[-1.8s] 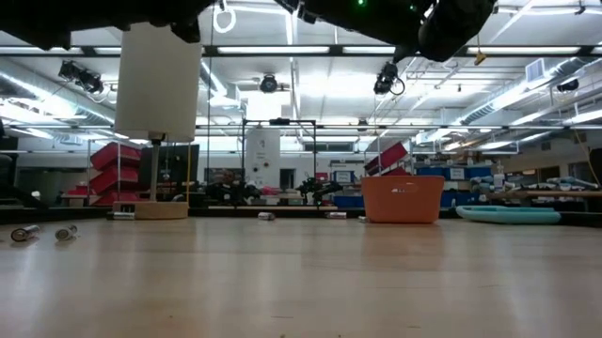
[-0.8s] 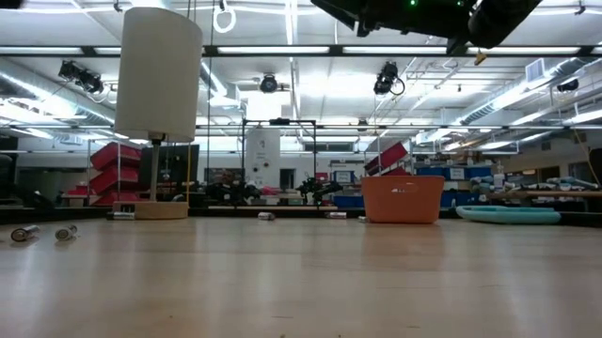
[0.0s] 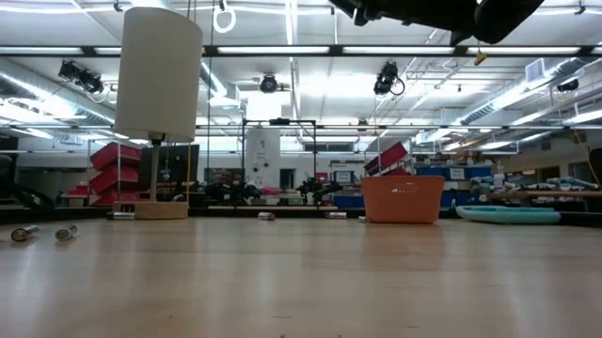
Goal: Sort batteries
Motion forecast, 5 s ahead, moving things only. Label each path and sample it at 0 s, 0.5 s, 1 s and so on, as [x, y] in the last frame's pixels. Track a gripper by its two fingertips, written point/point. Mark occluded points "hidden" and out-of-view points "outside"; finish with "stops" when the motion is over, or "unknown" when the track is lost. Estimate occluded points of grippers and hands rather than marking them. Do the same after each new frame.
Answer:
robot's left gripper: outside outside [95, 119]/[78, 123] [81, 166]/[61, 165] [95, 203]/[74, 206] [87, 220]/[64, 223] [86, 219]/[64, 223] [80, 218]/[55, 221] [88, 218]/[63, 221] [108, 203]/[85, 206] [94, 221]/[68, 225]
robot's right gripper: outside outside outside [306, 5]/[306, 11] stops

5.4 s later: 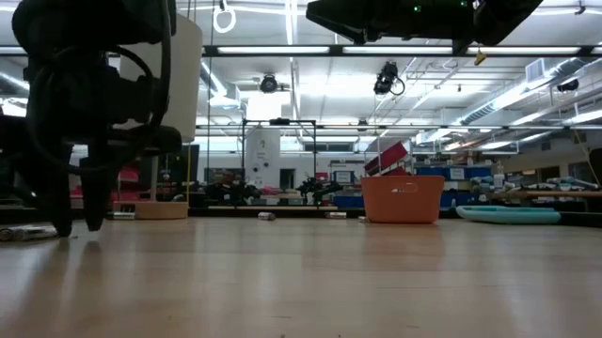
black and silver battery: [39, 233] [39, 233] [39, 233] [39, 233] [39, 233] [39, 233] [39, 233] [39, 233] [39, 233] [53, 231] [32, 229]
black and silver battery: [16, 233] [14, 233] [14, 233] [14, 233] [14, 233] [14, 233] [13, 233] [12, 233] [11, 233] [4, 232] hidden
robot's left gripper: [92, 230]/[65, 234] [100, 198]/[92, 197] [66, 200]/[74, 198] [61, 198]/[72, 199] [49, 214]/[59, 218] [44, 222]/[54, 227] [53, 223]/[64, 227] [53, 230]/[63, 234] [56, 232]/[64, 237] [73, 228]/[73, 228] [83, 197]/[83, 197]

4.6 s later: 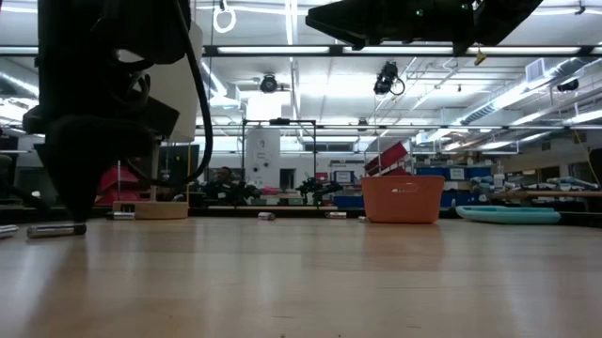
black and silver battery: [56, 231] [26, 229] [19, 229] [19, 229] [19, 229] [19, 229] [19, 229] [21, 229] [25, 228] stops
black and silver battery: [2, 232] hidden hidden [5, 234] [20, 233] stops
robot's left gripper: [78, 221]/[78, 221] [61, 186]/[61, 186] [55, 200]/[61, 205] [22, 215]/[31, 225] [8, 226]/[17, 237] [11, 230]/[20, 240] [16, 229]/[25, 239] [17, 235]/[24, 244] [20, 237]/[24, 242] [21, 234]/[24, 237] [30, 224]/[32, 226]

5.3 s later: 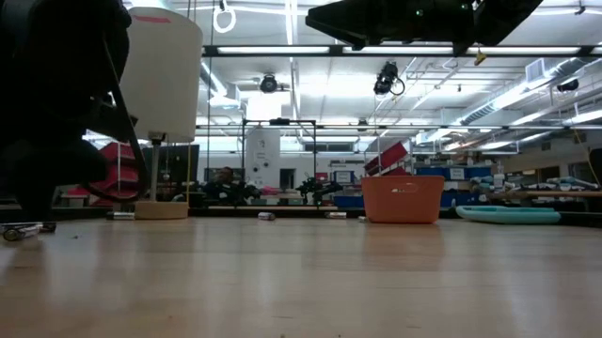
black and silver battery: [28, 227] [28, 227] [32, 227] [44, 225] [62, 224] [73, 223] [78, 223] stops
robot's left gripper: [33, 216]/[34, 218] [29, 210]/[33, 216] [35, 228]/[42, 236] [28, 198]/[33, 208] [66, 177]/[66, 185] [122, 143]/[119, 144] [98, 190]/[95, 193] [96, 197]/[91, 200] [135, 136]/[134, 138] [116, 142]/[115, 143] [96, 180]/[96, 180]
robot's right gripper: [307, 17]/[306, 22] [307, 17]/[306, 22] [307, 17]/[306, 22] [307, 17]/[306, 22] [307, 13]/[307, 19] [307, 8]/[307, 15] [307, 13]/[308, 22] [267, 46]/[270, 54] [216, 78]/[222, 86] [227, 96]/[232, 102] [276, 138]/[277, 144]

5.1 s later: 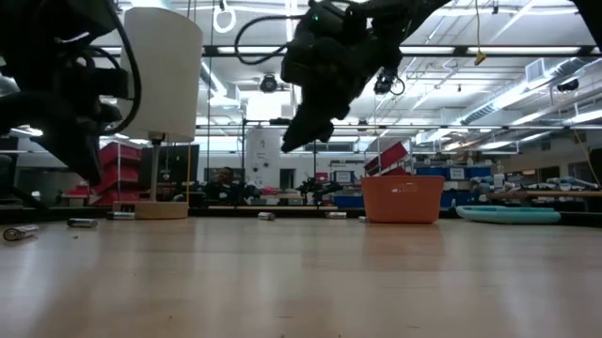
black and silver battery: [82, 223] [82, 223] [82, 223] [82, 223] [84, 223] [84, 223] [80, 224] [69, 225] [92, 226] [114, 227] [123, 227]
robot's left gripper: [98, 183]/[98, 184] [96, 201]/[96, 201] [77, 218]/[76, 218] [69, 221]/[67, 222] [89, 212]/[80, 220] [91, 217]/[80, 227] [84, 226]/[73, 235] [78, 231]/[77, 232] [108, 217]/[107, 218] [120, 212]/[119, 212] [132, 204]/[124, 197]
robot's right gripper: [284, 140]/[283, 147] [315, 162]/[312, 170] [316, 162]/[312, 170] [316, 162]/[312, 170] [316, 162]/[312, 170] [317, 162]/[312, 170] [327, 167]/[322, 175] [330, 169]/[326, 177] [330, 169]/[326, 177] [329, 168]/[324, 176] [314, 170]/[308, 176]

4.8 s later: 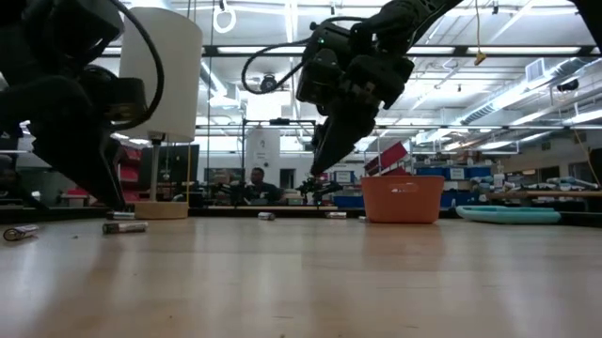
black and silver battery: [125, 227] [120, 227] [121, 227] [121, 226] [121, 226] [121, 226] [127, 221] [151, 171] hidden hidden hidden
robot's left gripper: [121, 209]/[115, 205] [142, 202]/[133, 193] [120, 210]/[119, 203] [114, 234]/[114, 236] [114, 240]/[115, 242] [115, 240]/[115, 240] [131, 225]/[131, 226] [160, 178]/[160, 178] outside outside outside
robot's right gripper: [322, 165]/[317, 173] [310, 173]/[306, 177] [309, 173]/[305, 176] [306, 172]/[302, 175] [305, 171]/[301, 174] [297, 166]/[293, 169] [286, 159]/[283, 161] [274, 151]/[272, 153] [281, 164]/[278, 166] [276, 159]/[273, 162] [273, 156]/[270, 159]

